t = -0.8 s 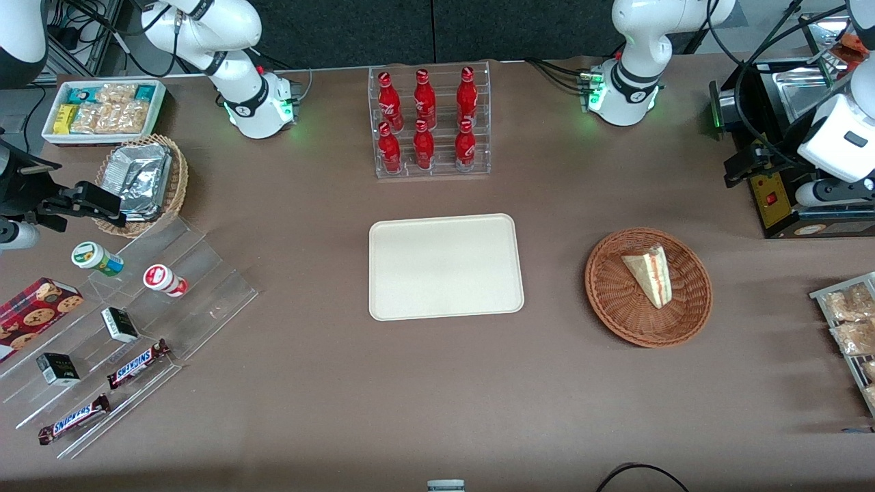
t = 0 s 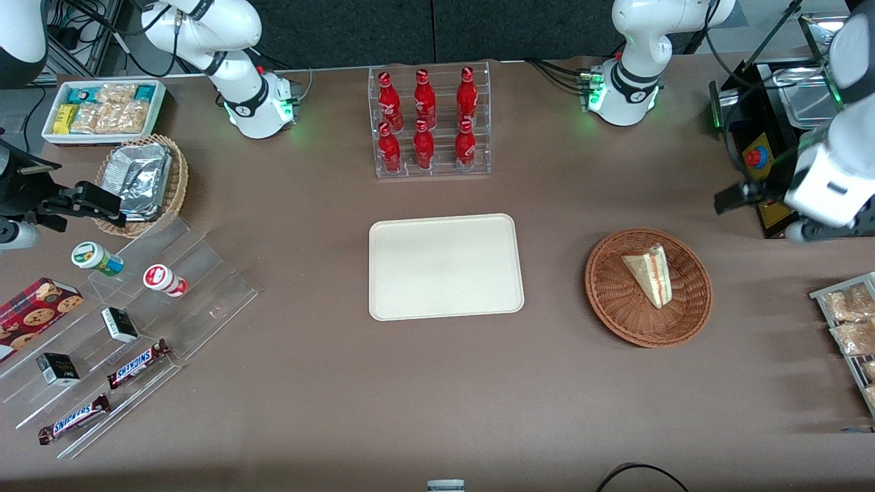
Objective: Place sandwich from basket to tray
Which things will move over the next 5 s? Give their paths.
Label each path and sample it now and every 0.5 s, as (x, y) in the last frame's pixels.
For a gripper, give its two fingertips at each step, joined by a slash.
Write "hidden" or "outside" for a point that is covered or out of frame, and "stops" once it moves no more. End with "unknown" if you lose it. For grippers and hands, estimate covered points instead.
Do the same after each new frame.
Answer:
triangular sandwich: (651, 273) (651, 273) (651, 273) (651, 273) (651, 273) (651, 273) (652, 275) (660, 264) (601, 268) (539, 273) (487, 276)
gripper: (719, 209)/(770, 198) (694, 256)/(736, 240) (676, 278)/(707, 256) (659, 275)/(684, 252) (647, 273)/(672, 251) (642, 274)/(667, 254) (648, 269)/(658, 261) (659, 253)/(664, 249) (619, 252)/(624, 249) (541, 256)/(547, 254) (481, 254)/(487, 254)

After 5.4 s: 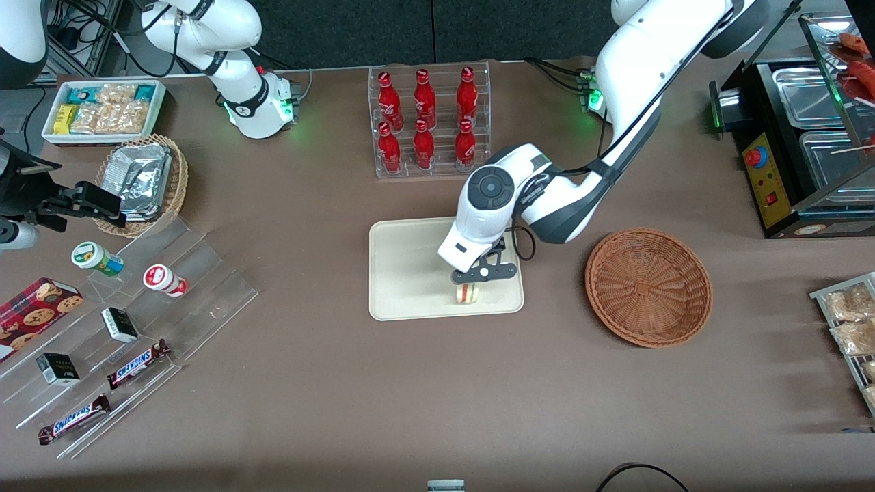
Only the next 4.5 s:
gripper: (467, 260)/(473, 260) (454, 261)/(460, 260) (455, 263)/(460, 262) (444, 266)/(471, 262) (437, 273)/(475, 267) (488, 300)/(527, 288) (587, 306)/(629, 293) (639, 279)/(686, 268) (697, 215)/(752, 215) (722, 159)/(781, 162)

